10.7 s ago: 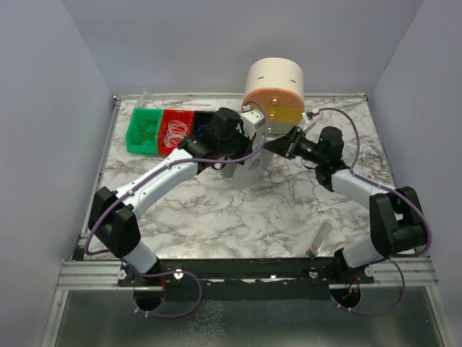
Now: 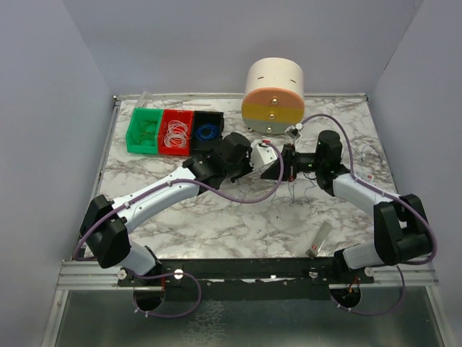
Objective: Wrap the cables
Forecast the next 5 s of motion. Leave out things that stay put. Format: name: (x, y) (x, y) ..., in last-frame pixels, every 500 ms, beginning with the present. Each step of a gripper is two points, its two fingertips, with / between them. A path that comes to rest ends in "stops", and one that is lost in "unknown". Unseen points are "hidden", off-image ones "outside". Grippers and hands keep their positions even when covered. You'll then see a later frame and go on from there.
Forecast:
robot's left gripper: (242, 164)/(242, 164) (243, 162)/(243, 162) (242, 161)/(242, 161) (244, 165)/(244, 165) (241, 166)/(241, 166) (240, 168)/(240, 168) (240, 169)/(240, 169) (241, 165)/(241, 165) (243, 174)/(243, 174) (245, 181)/(245, 181) (248, 181)/(248, 181)
robot's right gripper: (262, 176)/(262, 176) (258, 183)/(258, 183) (259, 186)/(259, 186) (257, 196)/(257, 196) (260, 198)/(259, 197) (265, 190)/(265, 185) (265, 179)/(267, 172) (265, 187)/(266, 176) (267, 159)/(267, 150) (263, 168)/(261, 162) (261, 175)/(257, 168)

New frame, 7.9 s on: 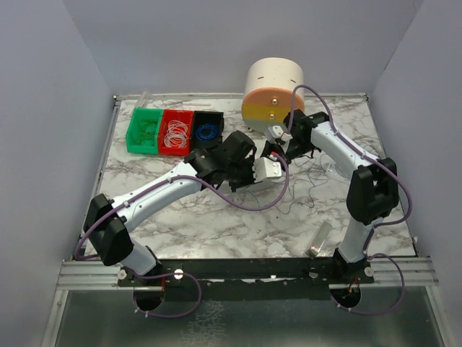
translucent white spool: (247, 173) (247, 173) (247, 173) (247, 173) (243, 174) (235, 176) (230, 169) (227, 164) (226, 163) (228, 165) (230, 166)
robot's left gripper: (249, 182)/(249, 182) (249, 183)/(249, 183) (248, 184)/(248, 184) (248, 183)/(248, 183) (246, 184)/(246, 184) (240, 176)/(240, 176) (241, 174)/(241, 174) (236, 169)/(236, 169) (237, 169)/(237, 169) (237, 167)/(237, 167) (235, 165)/(235, 165)
robot's right gripper: (254, 178)/(251, 173) (253, 178)/(253, 178) (252, 179)/(252, 179) (253, 177)/(253, 177) (256, 179)/(256, 179) (266, 183)/(266, 178) (262, 172)/(264, 162) (260, 164)/(263, 159) (258, 172)/(258, 167) (245, 184)/(248, 171) (245, 181)/(248, 168)

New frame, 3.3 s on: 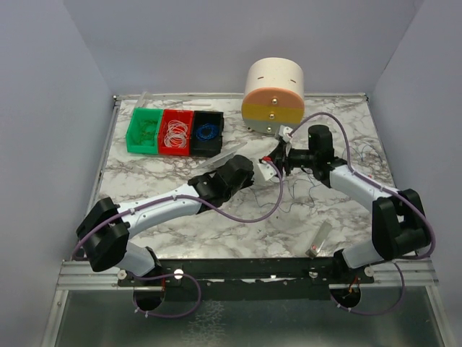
robot's left gripper: (239, 170)/(239, 170) (237, 169)/(237, 169) (237, 165)/(237, 165) (235, 168)/(235, 168) (235, 161)/(235, 161) (236, 155)/(236, 155) (234, 153)/(234, 153) (232, 156)/(232, 156) (238, 172)/(238, 172) (239, 179)/(239, 179) (240, 187)/(240, 187)
robot's right gripper: (261, 169)/(263, 161) (259, 167)/(260, 162) (253, 187)/(254, 176) (244, 178)/(248, 164) (250, 178)/(254, 164) (238, 182)/(242, 167) (232, 168)/(232, 167) (245, 171)/(245, 171) (255, 173)/(255, 173) (258, 176)/(258, 176) (262, 177)/(263, 176)

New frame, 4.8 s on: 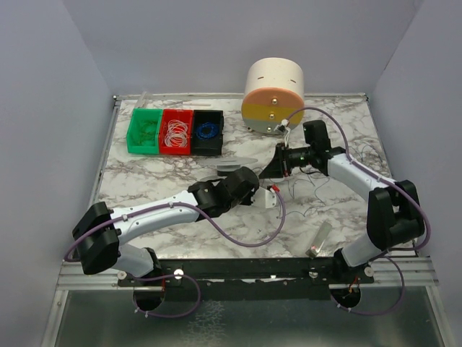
robot's left gripper: (240, 183)/(240, 183) (240, 190)/(240, 190) (243, 190)/(243, 190) stops
robot's right gripper: (260, 176)/(261, 175) (267, 180)/(269, 176) (263, 175)/(265, 171) (257, 179)/(258, 176) (256, 181)/(257, 179) (255, 182)/(256, 180) (253, 187)/(254, 185) (254, 186)/(254, 185) (252, 187)/(252, 187) (251, 186)/(251, 185) (250, 185)/(252, 182)

